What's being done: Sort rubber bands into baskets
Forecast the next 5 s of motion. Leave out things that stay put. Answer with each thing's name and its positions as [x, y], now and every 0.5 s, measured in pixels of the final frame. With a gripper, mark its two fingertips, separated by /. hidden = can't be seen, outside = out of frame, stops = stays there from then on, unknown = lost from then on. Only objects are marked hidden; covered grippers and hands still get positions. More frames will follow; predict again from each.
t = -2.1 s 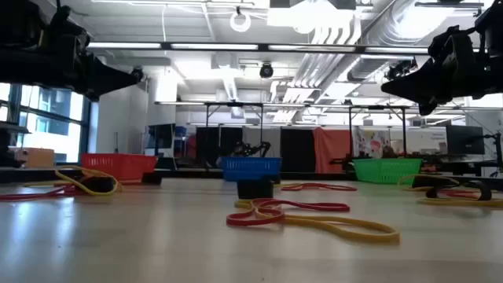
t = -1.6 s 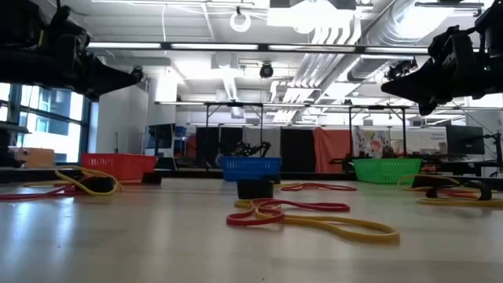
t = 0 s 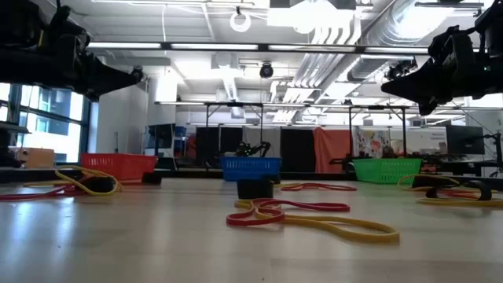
robot's right gripper: [382, 90]/[382, 90] [382, 90]/[382, 90] [382, 86]/[382, 86] [386, 42]/[386, 42] [370, 23]/[370, 23] [356, 33]/[356, 34] [339, 35]/[339, 43] [324, 43]/[323, 48] [303, 48]/[303, 49] [258, 49]/[258, 49] [216, 74]/[216, 74]

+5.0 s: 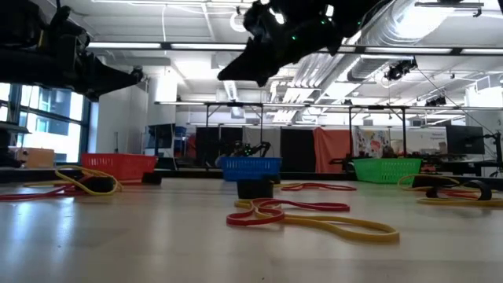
robot's right gripper: [216, 74]/[216, 74] [184, 78]/[184, 79] [141, 89]/[141, 89] [112, 97]/[113, 97] [120, 110]/[124, 112] [113, 95]/[117, 98] [92, 70]/[98, 75] [119, 115]/[124, 118] [235, 148]/[228, 150] [236, 170]/[224, 170] [240, 191]/[227, 189]

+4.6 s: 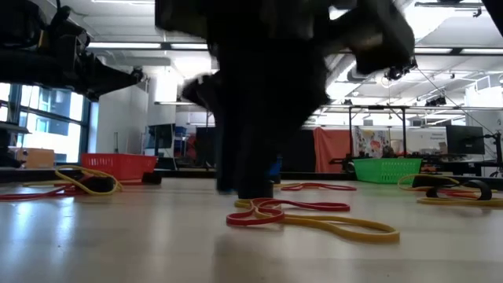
red rubber band: [284, 211] [284, 211] [282, 211] [276, 205] [265, 144] [276, 91] [317, 70] [349, 78] [368, 106] [379, 132] [379, 149]
robot's right gripper: [246, 195]/[232, 193] [240, 201]/[227, 198] [237, 221]/[236, 221] [223, 202]/[223, 202] [224, 78]/[224, 78] [266, 24]/[266, 24] [317, 23]/[317, 23] [350, 36]/[350, 36] [371, 71]/[371, 71] [379, 112]/[379, 112] [381, 131]/[381, 131]

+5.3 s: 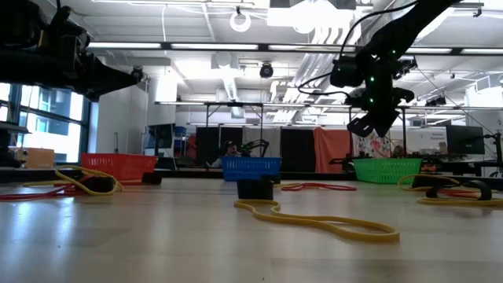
robot's left gripper: [137, 82]/[137, 82] [137, 82]/[137, 82] [137, 82]/[137, 81] [137, 82]/[137, 82] [137, 82]/[137, 82] [137, 82]/[137, 82] [137, 79]/[137, 79] [137, 75]/[137, 75] [137, 74]/[137, 74] [135, 69]/[135, 69] [134, 70]/[134, 70]
robot's right gripper: [382, 136]/[382, 136] [378, 140]/[383, 136] [370, 135]/[372, 134] [319, 105]/[319, 105] [273, 89]/[273, 89] [267, 117]/[267, 117] [272, 132]/[272, 132] [259, 122]/[259, 122] [234, 92]/[234, 92] [233, 91]/[233, 91] [256, 110]/[255, 113]

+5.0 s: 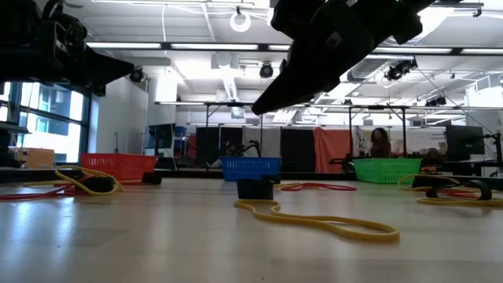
wide black band: [255, 189] [255, 189] [255, 189] [255, 189] [255, 189] [260, 189] [261, 189] [250, 186] [247, 144] [245, 103] [249, 106]
robot's right gripper: [256, 110]/[255, 113] [244, 102]/[243, 105] [255, 144]/[247, 141] [265, 157]/[253, 153] [266, 170]/[250, 164] [269, 191]/[252, 182] [268, 190]/[258, 186] [252, 184]/[251, 184] [232, 132]/[232, 132] [241, 90]/[241, 90] [253, 110]/[253, 110]

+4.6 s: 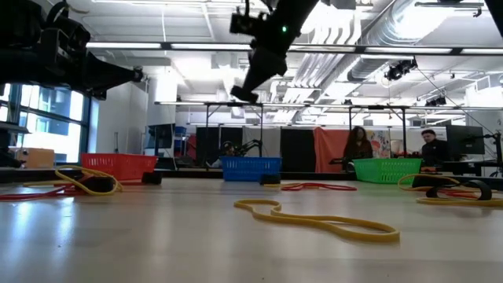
wide black band: [244, 94] [250, 109] [255, 125] [255, 143] hidden hidden hidden hidden hidden hidden hidden
robot's left gripper: [135, 77]/[135, 77] [135, 77]/[135, 77] [135, 76]/[135, 76] [135, 77]/[135, 77] [135, 76]/[135, 76] [135, 77]/[135, 77] [132, 56]/[132, 56] [141, 28]/[141, 28] [158, 34]/[158, 34] [193, 89]/[192, 88] [236, 122]/[220, 118]
robot's right gripper: [245, 95]/[245, 95] [251, 114]/[251, 114] [256, 134]/[256, 134] [253, 148]/[253, 148] [255, 149]/[258, 147] [252, 121]/[252, 121] [263, 88]/[263, 88] [288, 92]/[288, 92] [293, 93]/[293, 93] [294, 95]/[294, 95] [295, 100]/[295, 100]

